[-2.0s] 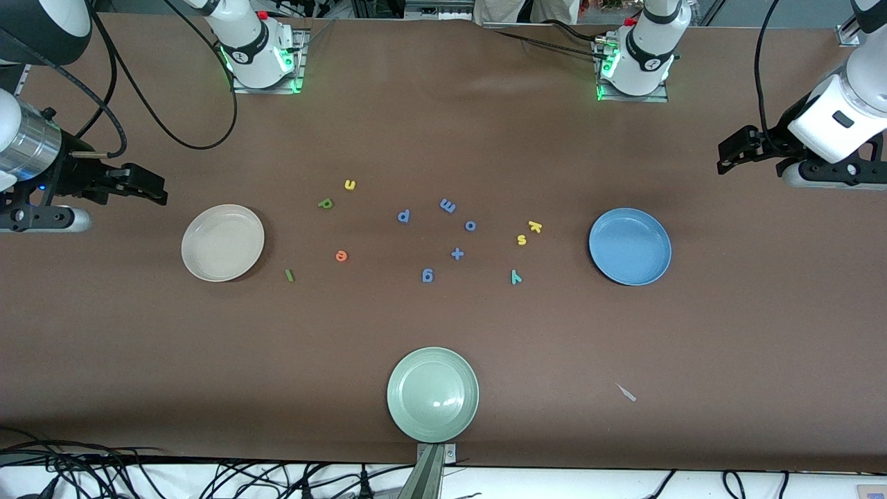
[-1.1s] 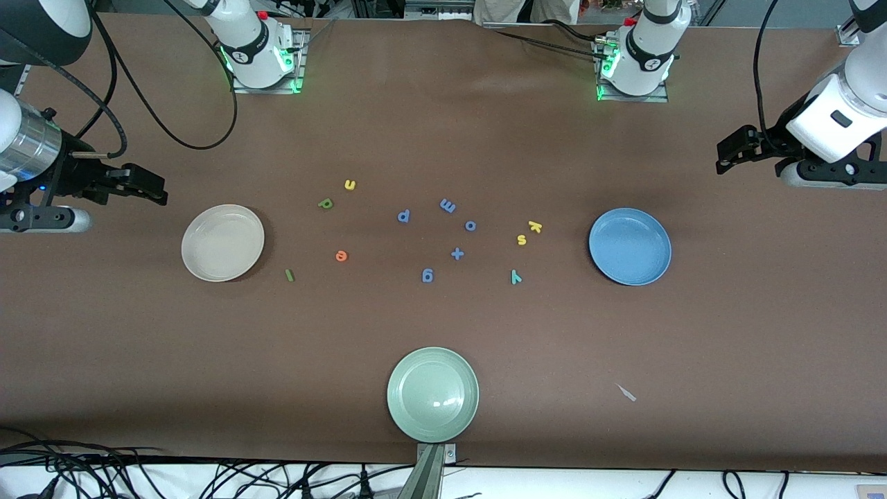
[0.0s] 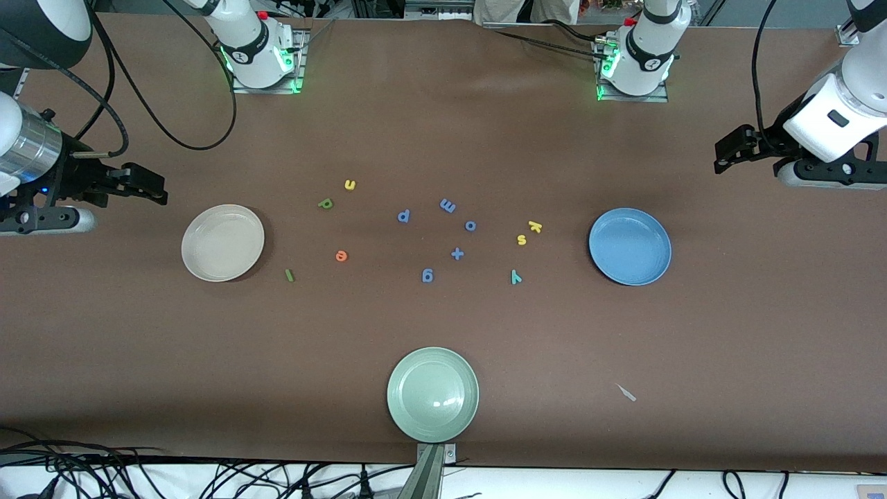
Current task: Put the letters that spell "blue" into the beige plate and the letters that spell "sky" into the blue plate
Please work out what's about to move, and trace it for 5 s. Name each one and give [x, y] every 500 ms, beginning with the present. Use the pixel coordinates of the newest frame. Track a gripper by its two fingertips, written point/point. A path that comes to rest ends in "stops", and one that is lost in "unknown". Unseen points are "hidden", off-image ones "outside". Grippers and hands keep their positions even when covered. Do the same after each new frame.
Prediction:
robot's left gripper: [717, 168]/[771, 170] [717, 168]/[771, 170] [717, 168]/[772, 170] [717, 168]/[772, 170] [717, 168]/[772, 170] [717, 168]/[772, 170] [717, 168]/[772, 170] [705, 173]/[757, 175] [618, 212]/[660, 220] [544, 237]/[583, 241] [512, 272]/[548, 269]
robot's right gripper: [109, 202]/[163, 200] [110, 203]/[165, 201] [110, 203]/[165, 201] [110, 204]/[165, 201] [111, 204]/[165, 202] [128, 209]/[180, 206] [202, 226]/[248, 225] [271, 218]/[310, 220] [279, 208]/[316, 210] [301, 206]/[335, 208] [312, 207]/[344, 209]

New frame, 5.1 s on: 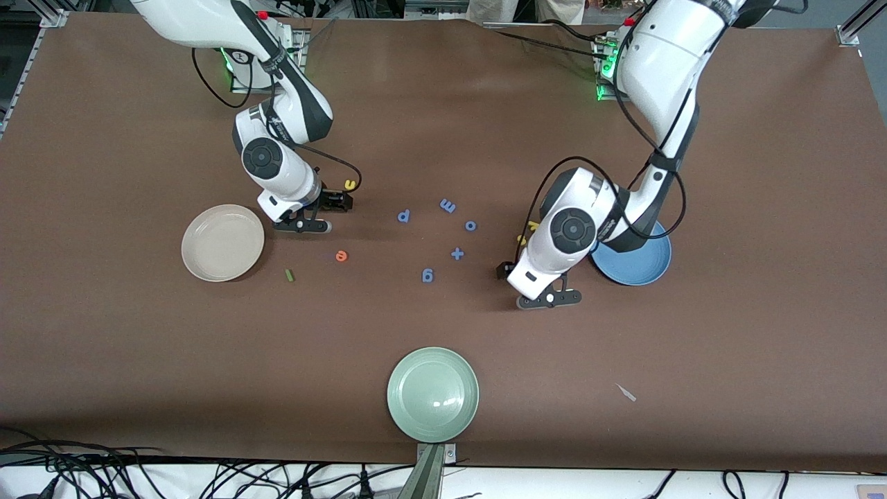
robot's left gripper: [509, 274]/[546, 271] [497, 282]/[530, 277] [501, 282]/[522, 279] [514, 282]/[515, 282] [525, 282]/[525, 282] [537, 284]/[537, 284] [515, 276]/[532, 273] [495, 260]/[529, 274] [496, 255]/[523, 279] [500, 256]/[521, 284] [503, 257]/[518, 282]
robot's right gripper: [312, 207]/[344, 209] [315, 205]/[344, 207] [323, 206]/[336, 207] [300, 205]/[313, 206] [238, 214]/[252, 213] [210, 226]/[232, 223] [232, 247]/[266, 239] [255, 265]/[288, 251] [263, 282]/[295, 268] [266, 283]/[296, 271] [273, 283]/[293, 275]

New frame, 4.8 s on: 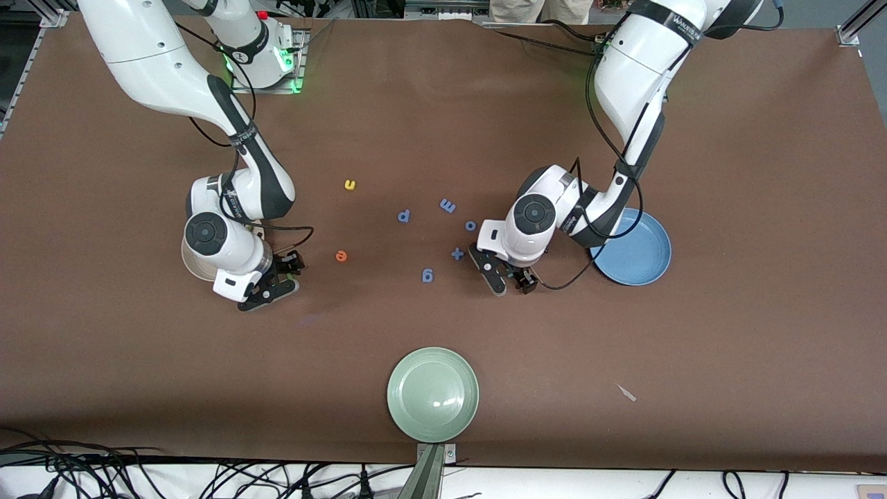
robot's left gripper: [501, 256]/[520, 284] [504, 261]/[516, 280] [512, 272]/[517, 280] [540, 274]/[546, 283] [611, 270]/[619, 277] [623, 248]/[641, 265] [570, 230]/[602, 253] [537, 230]/[567, 250] [527, 220]/[548, 248] [542, 219]/[547, 250] [531, 213]/[531, 237]
robot's right gripper: [270, 283]/[296, 272] [278, 282]/[287, 278] [276, 280]/[279, 278] [244, 273]/[248, 272] [230, 258]/[233, 257] [216, 255]/[237, 247] [230, 259]/[262, 250] [285, 262]/[317, 261] [325, 263]/[354, 267] stops

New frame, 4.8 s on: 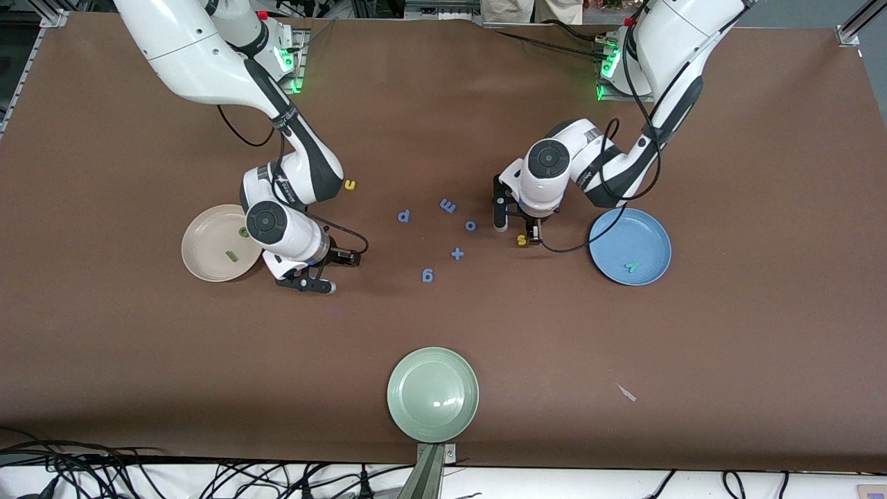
robot's left gripper: [530, 213]/[532, 238] [533, 215]/[533, 238] [533, 224]/[533, 231] [544, 225]/[544, 233] [586, 225]/[587, 234] [622, 227]/[627, 248] [593, 220]/[601, 256] [537, 217]/[560, 245] [513, 222]/[547, 233] [498, 229]/[533, 229] [505, 232]/[526, 231]
robot's right gripper: [325, 258]/[353, 263] [330, 257]/[349, 260] [333, 258]/[343, 260] [282, 254]/[293, 254] [236, 239]/[247, 238] [220, 229]/[238, 227] [234, 229]/[258, 228] [297, 216]/[320, 219] [332, 198]/[354, 202] [342, 185]/[364, 188] [341, 182]/[363, 185]

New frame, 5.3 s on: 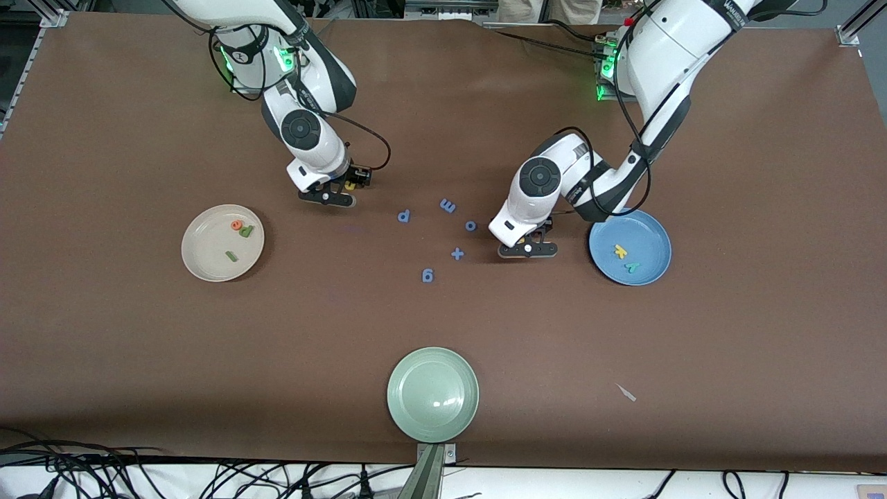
yellow letter u: [349, 184] [349, 184] [349, 184] [349, 184] hidden hidden hidden hidden [227, 245] stops
robot's left gripper: [506, 234]/[527, 233] [513, 238]/[520, 238] [529, 236]/[537, 236] [590, 243]/[600, 243] [629, 242]/[638, 244] [617, 241]/[647, 248] [614, 245]/[657, 254] [629, 234]/[677, 240] [670, 220]/[721, 218] [712, 213]/[766, 210] [716, 206]/[770, 203]
robot's right gripper: [341, 181]/[362, 184] [344, 182]/[360, 184] [344, 183]/[360, 185] [343, 185]/[358, 187] [345, 186]/[359, 188] [334, 189]/[343, 190] [256, 206]/[266, 206] [178, 212]/[198, 212] [139, 226]/[176, 226] [100, 232]/[149, 231] [71, 190]/[128, 186]

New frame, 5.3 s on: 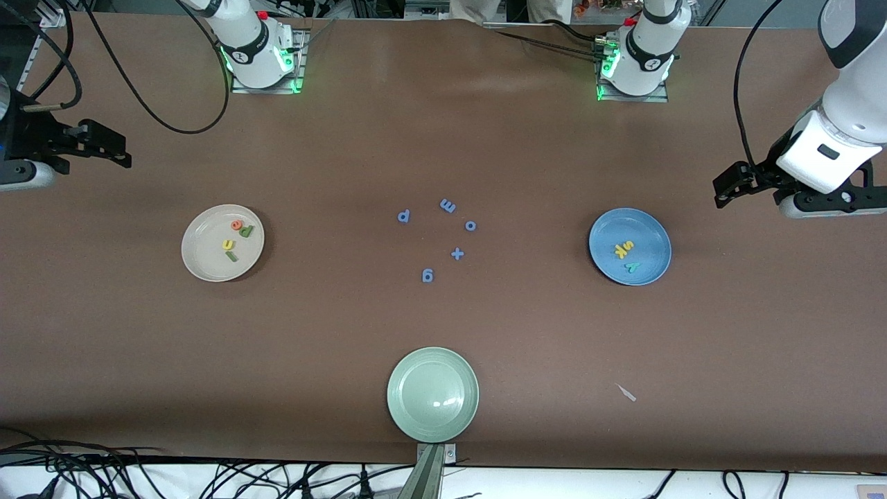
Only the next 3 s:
robot's right gripper: [71, 169]/[128, 163] [74, 170]/[129, 164] [66, 172]/[123, 167] [50, 171]/[110, 167] [47, 176]/[109, 171] [49, 188]/[110, 183] [59, 189]/[119, 183]

